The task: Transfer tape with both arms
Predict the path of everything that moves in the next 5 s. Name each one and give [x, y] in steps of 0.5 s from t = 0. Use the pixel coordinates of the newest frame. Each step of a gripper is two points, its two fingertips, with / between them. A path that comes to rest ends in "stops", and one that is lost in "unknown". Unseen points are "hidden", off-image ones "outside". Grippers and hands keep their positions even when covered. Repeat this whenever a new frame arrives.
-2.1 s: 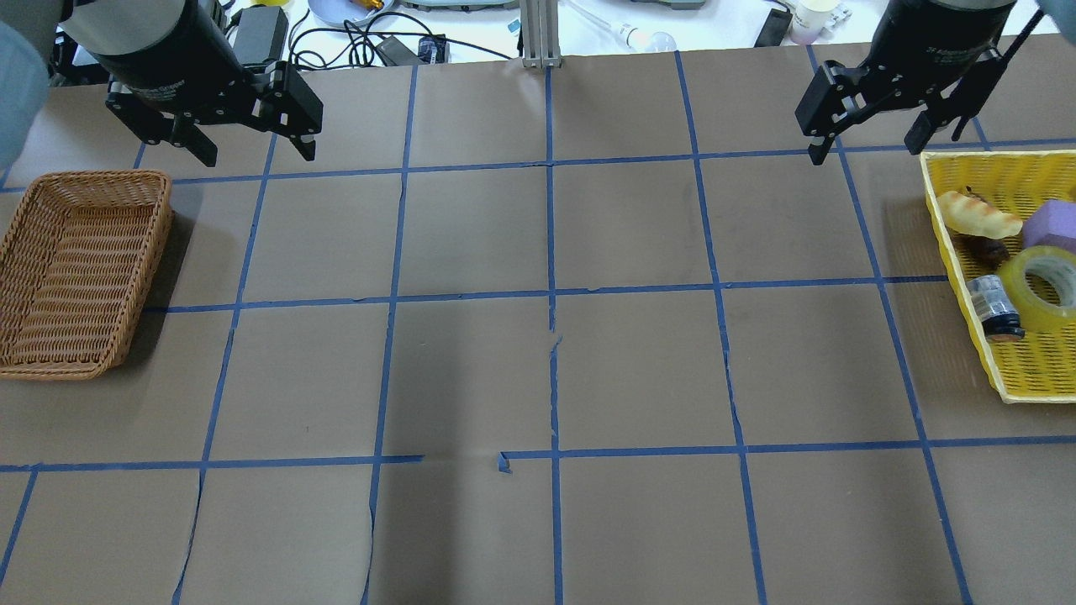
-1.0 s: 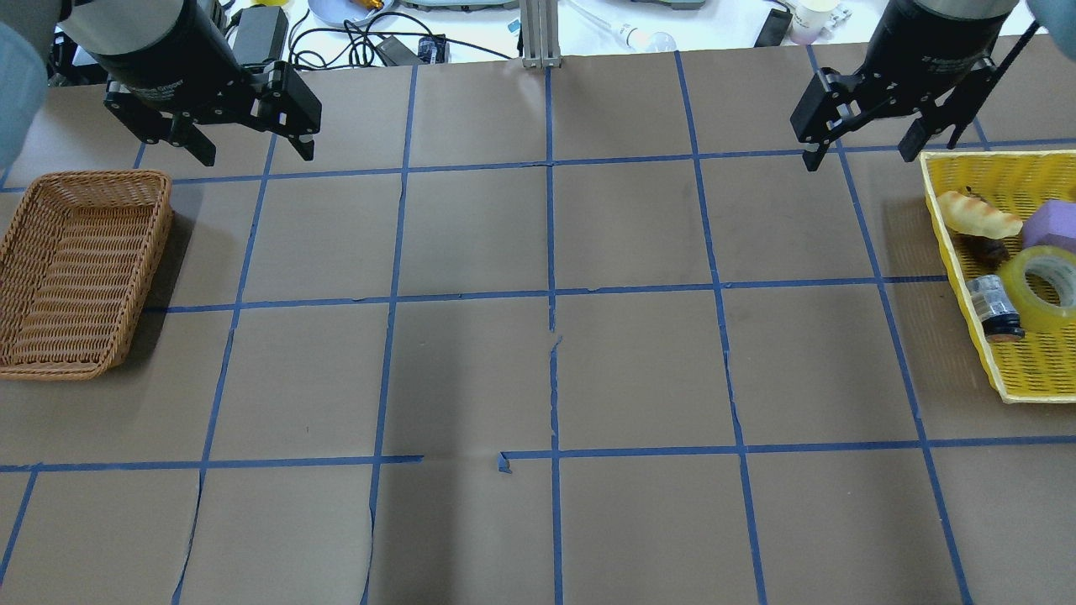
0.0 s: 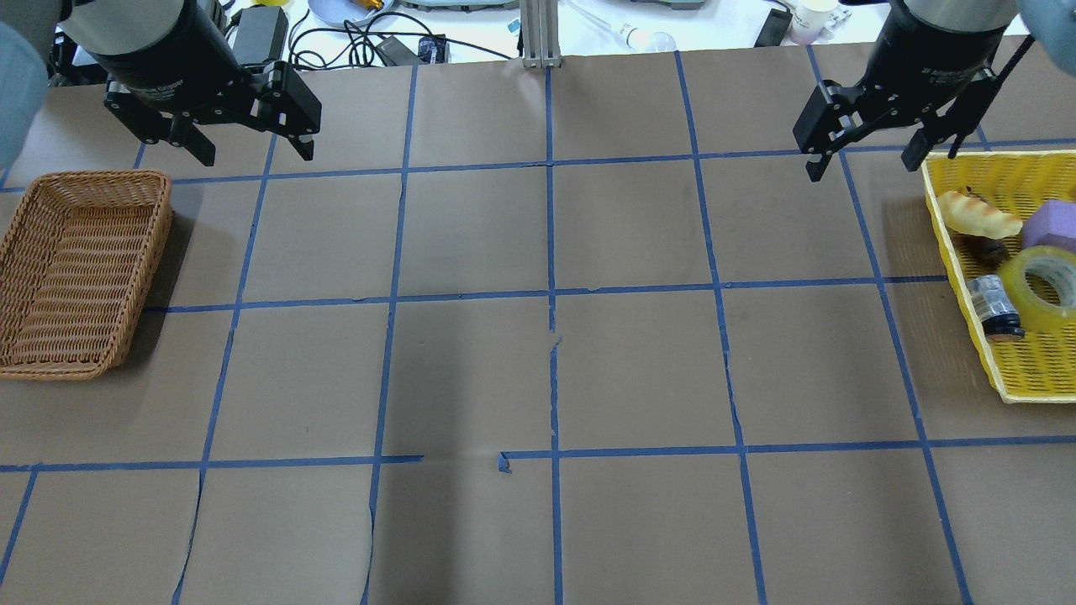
robot's right gripper: [815, 175]/[903, 165] [806, 179]/[894, 171] [785, 193]/[872, 183] [770, 208]/[857, 196] [801, 193]/[887, 180] [990, 195]/[1058, 171] [1041, 273]/outside [1032, 326]/outside [1039, 334]/[1071, 321] [1047, 324]/outside [1044, 318]/outside

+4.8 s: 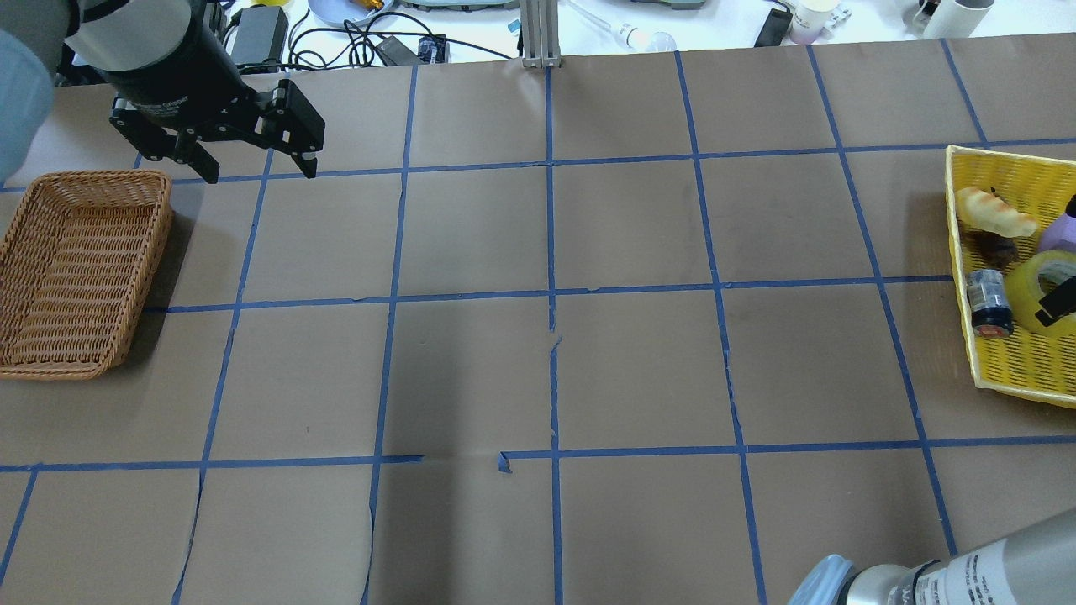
yellow tape roll: [1049, 292] [1049, 292] [1055, 289] [1061, 285] [1059, 263] [899, 218] [689, 218] [578, 236] [553, 252] stops
robot's left gripper: [220, 176]/[310, 170] [220, 177]/[310, 171] [220, 178]/[310, 172] [219, 176]/[309, 170] [218, 174]/[308, 168] [215, 173]/[305, 167] [214, 175]/[304, 169] [210, 176]/[300, 169] [210, 176]/[300, 169] [225, 185]/[312, 178] [283, 183]/[359, 176]
robot's right gripper: [1048, 318]/outside [1028, 312]/outside [1021, 312]/[1064, 295] [1046, 307]/[1058, 302] [1045, 283]/[1058, 277] [855, 220]/[870, 217] [626, 207]/[641, 208] [539, 225]/[552, 229] [511, 239]/[531, 245] [517, 194]/[577, 207] [673, 134]/[748, 141]

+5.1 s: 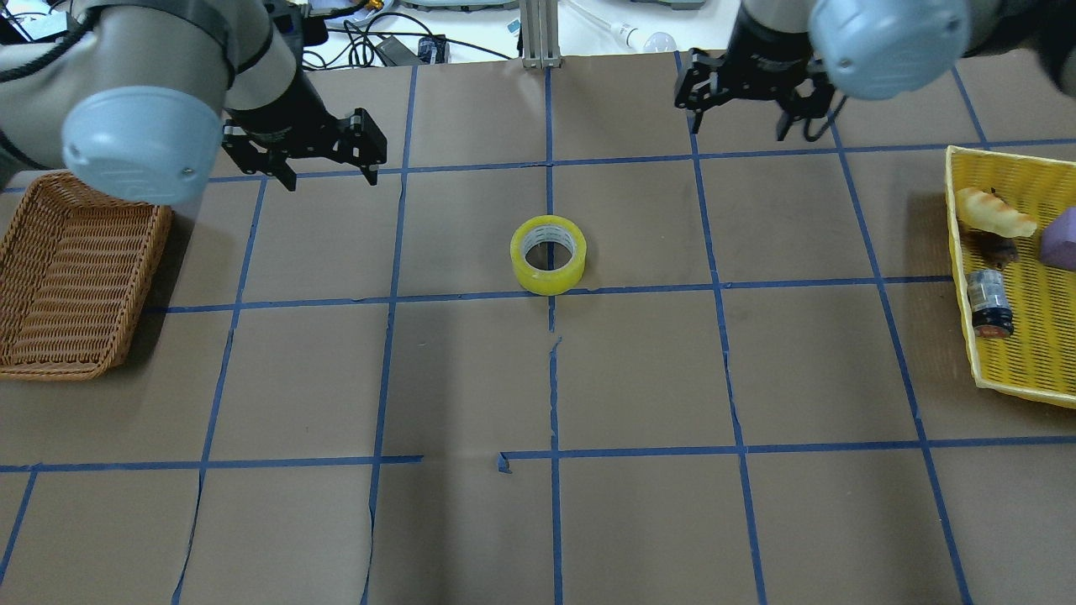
yellow tape roll: [548, 255] [548, 255] [538, 249] [510, 232] [483, 214] [289, 194] [98, 216] [39, 244] [55, 251] [70, 257] [84, 262]
robot's left gripper: [301, 183]/[375, 177] [428, 206]/[490, 198] [494, 241]/[548, 234] [509, 253]/[540, 250] [456, 218]/[469, 216] [255, 189]/[269, 189] [35, 199]/[47, 203] [3, 228]/[14, 232] [30, 238]/[40, 243] [27, 197]/[65, 213] [76, 130]/[139, 149]
robot's right gripper: [700, 128]/[779, 135] [753, 158]/[842, 165] [733, 157]/[819, 169] [741, 156]/[826, 168] [749, 141]/[835, 153] [735, 131]/[822, 147] [713, 142]/[793, 160] [716, 160]/[796, 175] [730, 185]/[809, 193] [740, 213]/[821, 217] [754, 207]/[839, 208]

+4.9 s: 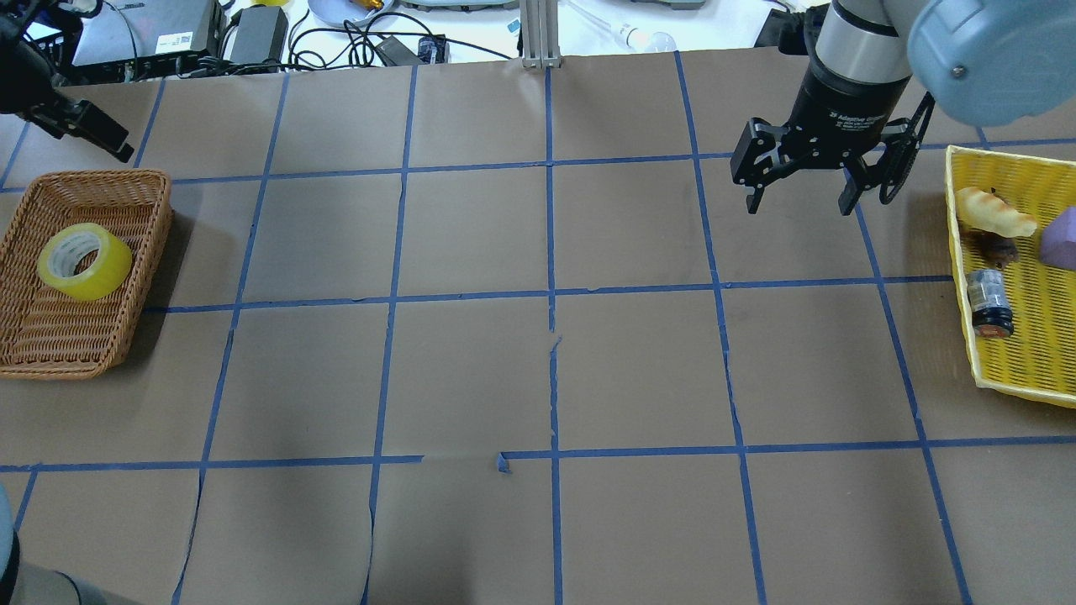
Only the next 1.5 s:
robot's left gripper: [65, 133]/[127, 153] [170, 134]/[249, 134] [220, 174]/[309, 161] [237, 218]/[327, 205]
robot's right gripper: [754, 208]/[839, 209] [748, 199]/[829, 201] [752, 187]/[837, 188] [766, 189]/[859, 190]

